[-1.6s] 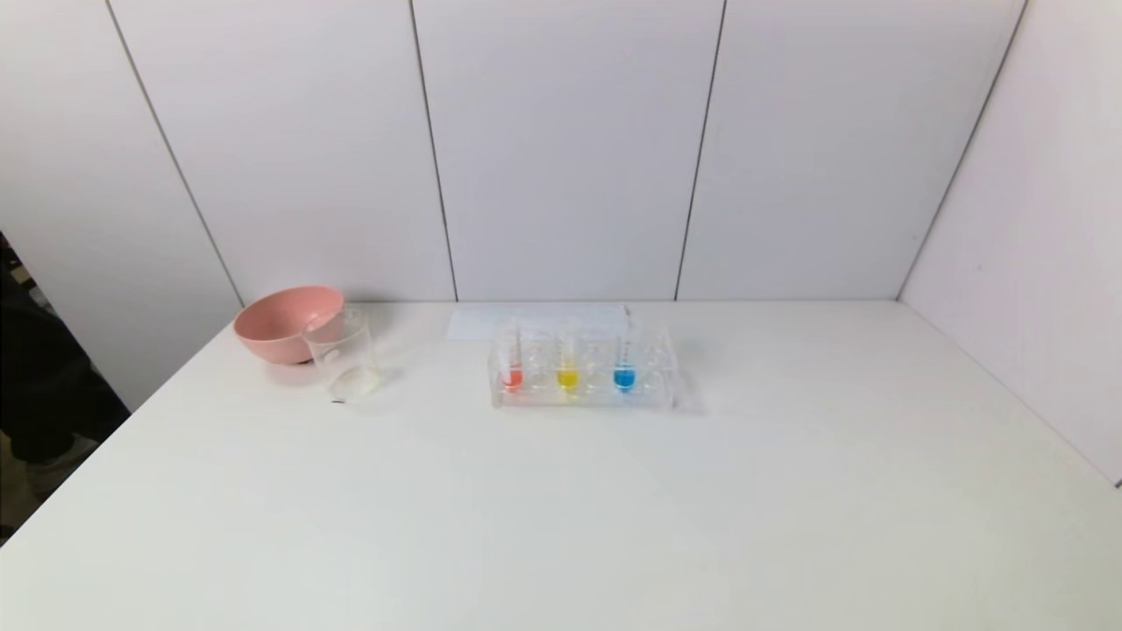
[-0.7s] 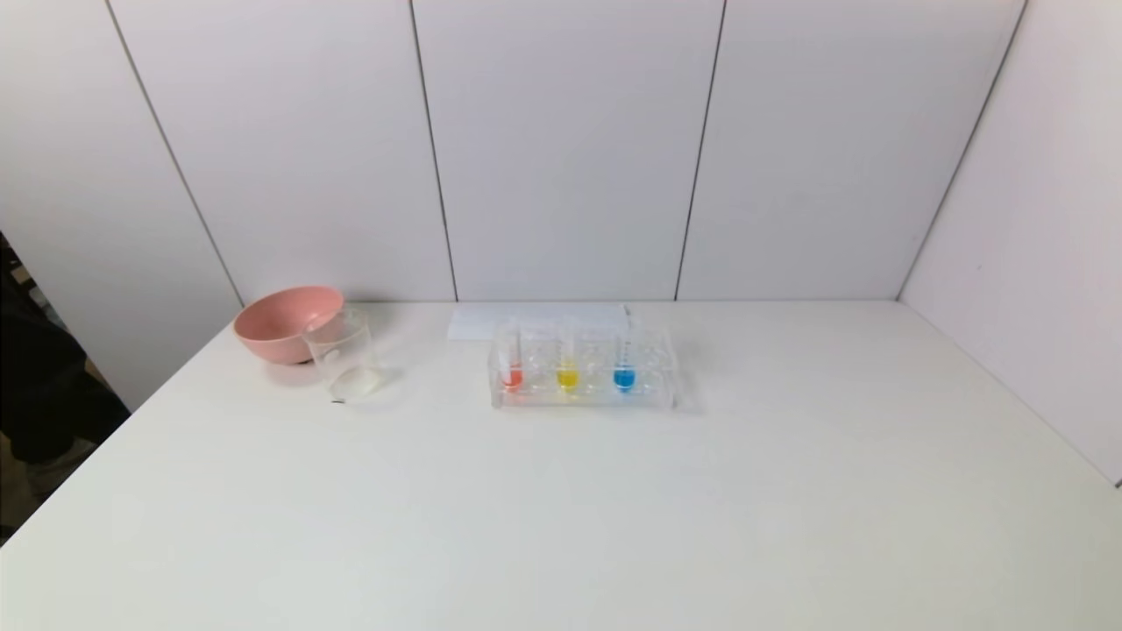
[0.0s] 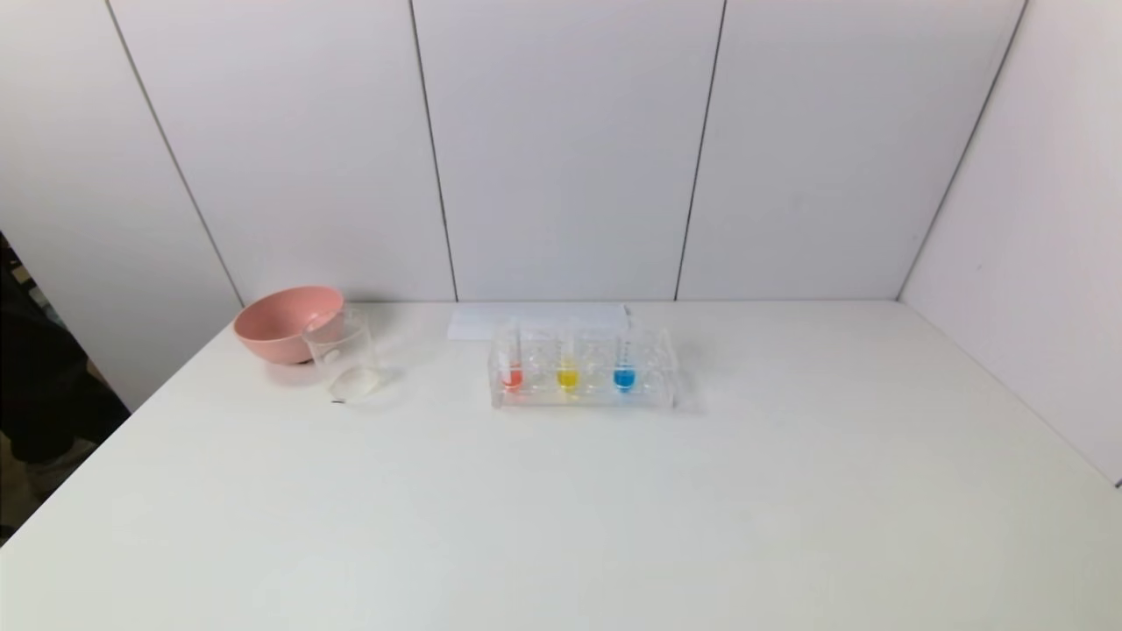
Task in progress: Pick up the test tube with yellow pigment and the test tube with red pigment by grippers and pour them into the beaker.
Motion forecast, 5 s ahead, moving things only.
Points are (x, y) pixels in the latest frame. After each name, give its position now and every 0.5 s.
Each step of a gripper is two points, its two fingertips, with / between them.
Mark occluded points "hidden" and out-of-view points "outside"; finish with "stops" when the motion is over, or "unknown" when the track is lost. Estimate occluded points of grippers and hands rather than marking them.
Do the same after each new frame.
robot's left gripper: outside outside outside outside outside (1, 267)/(122, 275) (167, 230)/(266, 238) (254, 244)/(340, 252) (328, 262)/(404, 275) (377, 279)/(450, 296) (413, 309)/(485, 328)

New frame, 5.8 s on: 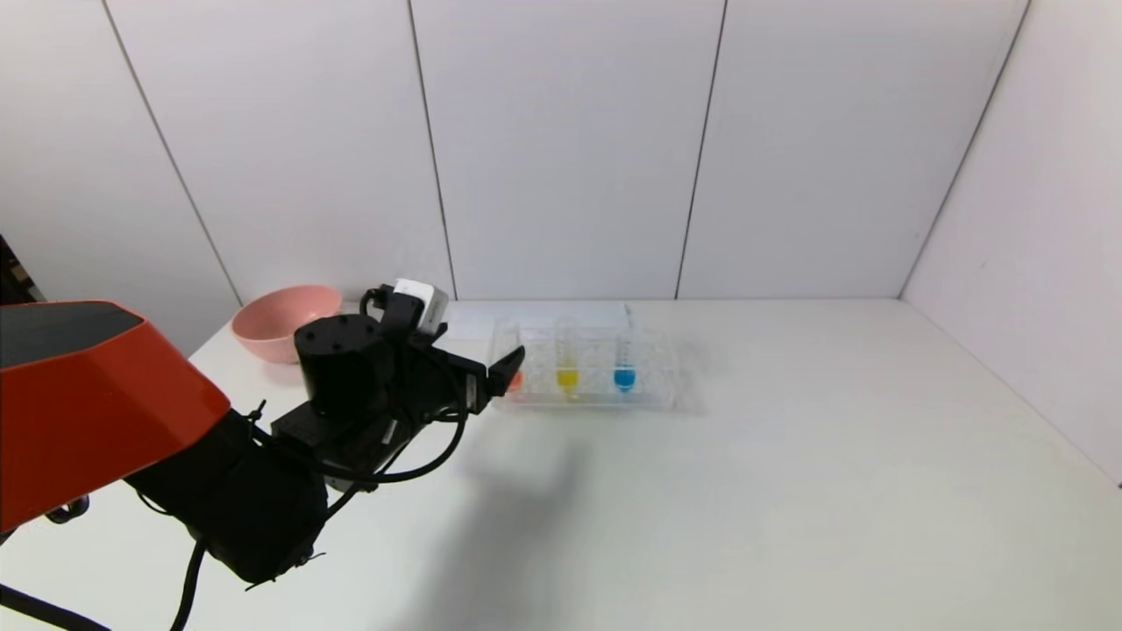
test tube with red pigment: (510, 359) (510, 359) (510, 359) (510, 359) (509, 359) (509, 358) (508, 357) (508, 355) (507, 342) (500, 307) (493, 287)
robot's left gripper: (447, 332)/(517, 351) (461, 328)/(528, 346) (470, 325)/(535, 341) (476, 328)/(540, 344) (476, 328)/(540, 343) (482, 332)/(537, 346) (504, 339)/(519, 343) (505, 337)/(520, 341) (502, 321)/(519, 324) (497, 287)/(514, 291) (492, 262)/(510, 265)

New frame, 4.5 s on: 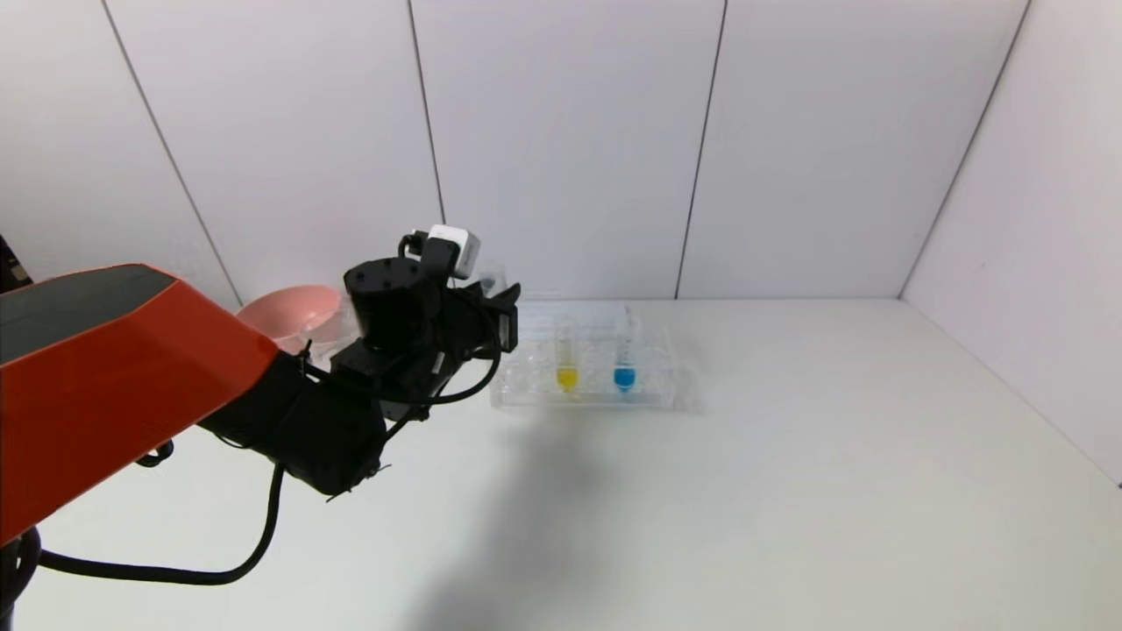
test tube with red pigment: (500, 305) (492, 286) (473, 267) (417, 242) (350, 230) (282, 222) (227, 226) (191, 239) (186, 256) (166, 272) (175, 286)
robot's left gripper: (496, 284)/(513, 288) (492, 261)/(510, 265) (473, 245)/(492, 248) (413, 218)/(432, 221) (355, 203)/(375, 205) (277, 200)/(299, 201) (214, 207)/(237, 207) (184, 225)/(206, 225) (180, 241)/(202, 241) (158, 258)/(181, 258) (164, 274)/(187, 274)

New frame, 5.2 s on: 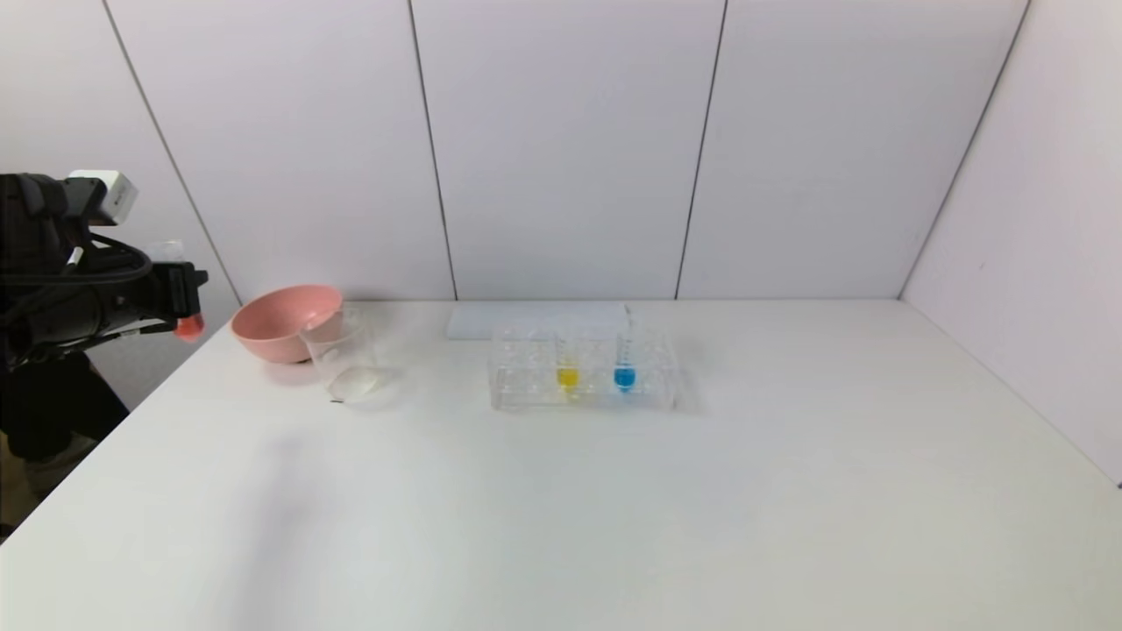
test tube with red pigment: (179, 291) (186, 286) (198, 286) (223, 288) (226, 291) (236, 288) (240, 294) stops
robot's left gripper: (173, 276)/(196, 276) (185, 269)/(207, 271) (198, 268)/(219, 270) (226, 272)/(244, 276) (233, 276)/(250, 283) (245, 272)/(260, 281) (249, 277)/(262, 287) (261, 287)/(272, 299) (261, 284)/(272, 296) (262, 283)/(270, 297) (257, 285)/(264, 300)

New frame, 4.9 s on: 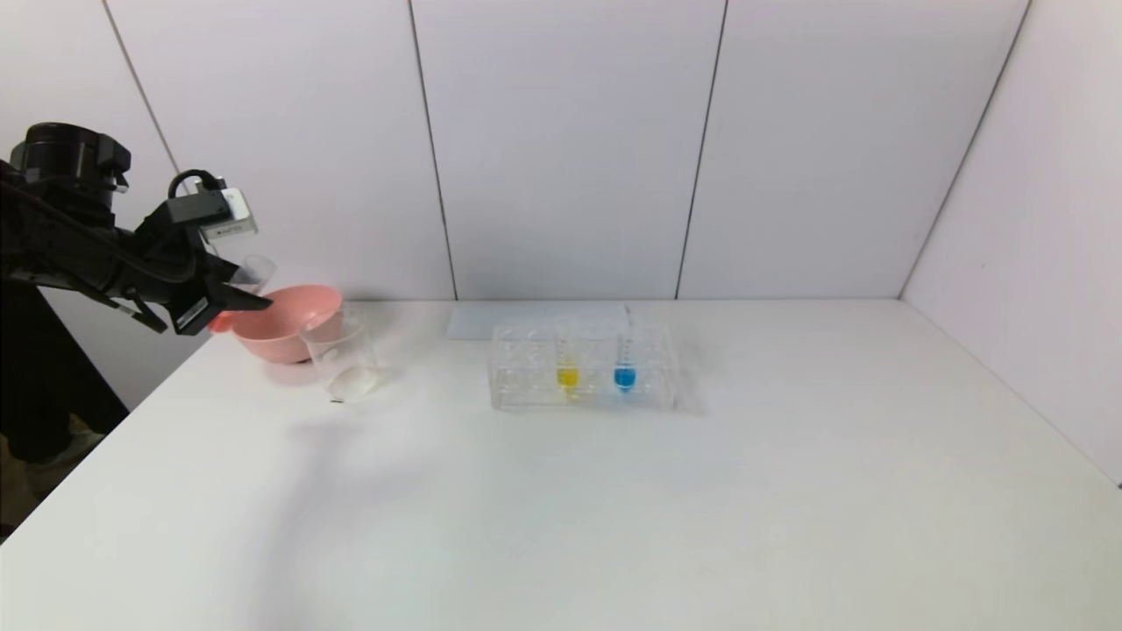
test tube with red pigment: (237, 296) (245, 299) (254, 297) (261, 298) (251, 301) (251, 301) (252, 301) (255, 303) (261, 305) (267, 309) (273, 310)
robot's left gripper: (256, 284)/(263, 299) (261, 289)/(266, 305) (275, 286)/(279, 303) (282, 289)/(285, 306) (270, 299)/(269, 317) (268, 302)/(268, 319) (271, 305)/(270, 322) (272, 307)/(270, 324) (276, 309)/(273, 326) (278, 312)/(275, 328) (285, 311)/(282, 328)

